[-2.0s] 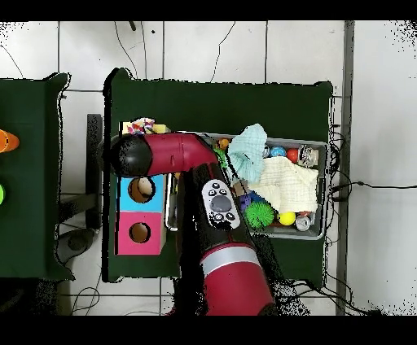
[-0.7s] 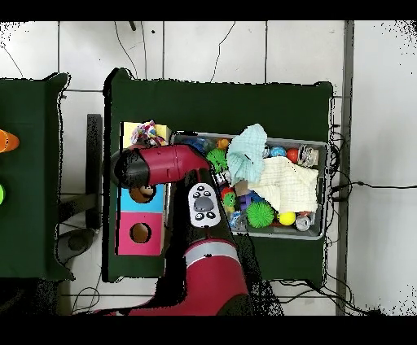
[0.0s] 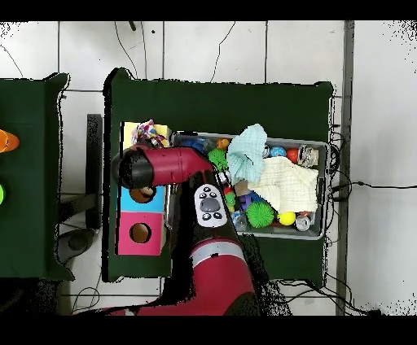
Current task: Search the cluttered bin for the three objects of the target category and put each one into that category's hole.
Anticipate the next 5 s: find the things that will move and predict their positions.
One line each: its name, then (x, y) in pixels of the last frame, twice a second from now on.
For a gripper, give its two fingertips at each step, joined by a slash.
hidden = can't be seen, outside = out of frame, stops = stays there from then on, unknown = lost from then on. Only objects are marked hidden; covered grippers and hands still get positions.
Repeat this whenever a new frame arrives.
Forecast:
polka-dot cloth: (147, 135) (147, 135) (147, 135) (148, 136) (150, 136) (153, 136) (158, 137) (164, 141) (167, 144) (165, 150) (163, 152)
gripper: (147, 148)/(149, 147) (148, 147)/(148, 147) (148, 148)/(148, 148) (148, 150)/(148, 150) (148, 151)/(148, 151) (141, 154)/(152, 146) (141, 157)/(152, 149) (143, 161)/(154, 154) (146, 167)/(157, 160) (147, 168)/(153, 164) (148, 166)/(148, 166)

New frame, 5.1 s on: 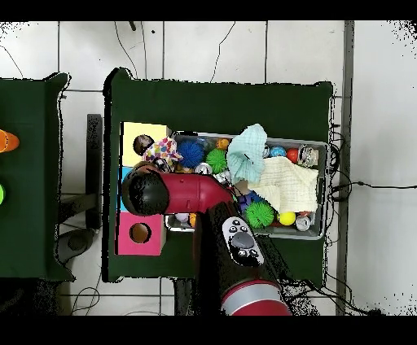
polka-dot cloth: (162, 152) (147, 149) (132, 146) (132, 146) (136, 144) (140, 141) (148, 139) (154, 138) (159, 139) (158, 141) (154, 141)
gripper: (148, 166)/(148, 166) (134, 163)/(134, 163) (118, 160)/(118, 160) (118, 158)/(118, 158) (121, 157)/(121, 157) (123, 152)/(123, 152) (133, 150)/(133, 150) (140, 146)/(140, 146) (150, 146)/(150, 146) stops

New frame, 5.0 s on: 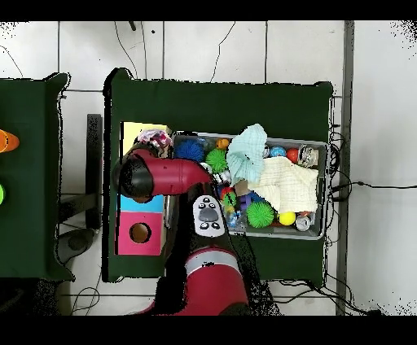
gripper: (148, 144)/(148, 144) (141, 144)/(141, 144) (141, 143)/(141, 143) (142, 143)/(144, 141) (143, 144)/(150, 138) (142, 144)/(149, 138) (145, 146)/(148, 144) (147, 149)/(147, 149) (147, 149)/(147, 149) (146, 150)/(146, 150) (143, 153)/(143, 153)

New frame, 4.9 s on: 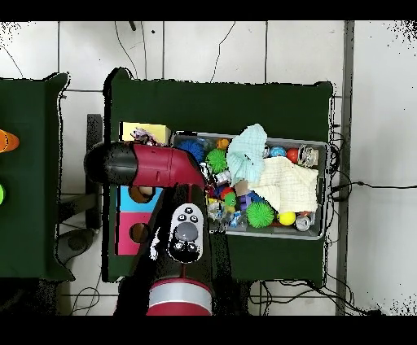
polka-dot cloth: (146, 143) (146, 143) (146, 143) hidden (148, 149) stops
gripper: (143, 152)/(143, 152) (143, 152)/(143, 152) (142, 148)/(142, 148) (143, 137)/(143, 137) (157, 116)/(157, 116) (175, 109)/(175, 109) (178, 107)/(178, 107) (176, 109)/(176, 109) (172, 110)/(172, 110) (167, 112)/(167, 112) (156, 117)/(156, 117)

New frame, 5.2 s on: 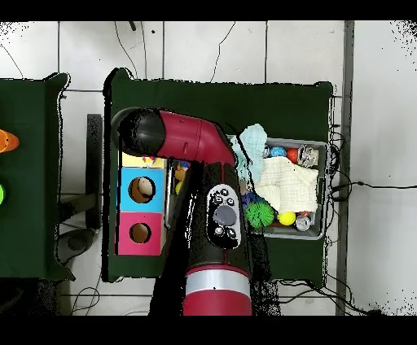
gripper: (154, 121)/(154, 121) (155, 128)/(155, 128) (155, 133)/(155, 133) (156, 141)/(156, 141) (155, 142)/(155, 142) (154, 141)/(154, 141) (153, 141)/(153, 141) (144, 144)/(144, 144) (133, 150)/(133, 150) stops

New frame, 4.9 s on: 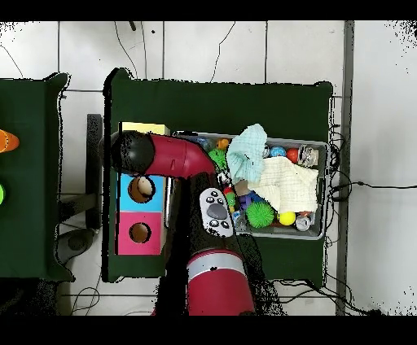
gripper: (135, 149)/(135, 149) (150, 144)/(150, 144) (152, 143)/(152, 143) (151, 142)/(151, 142) (149, 137)/(149, 137) (149, 137)/(149, 137) (148, 141)/(148, 141) (146, 145)/(146, 145) (147, 140)/(147, 140) (149, 138)/(149, 138) (148, 142)/(148, 142)

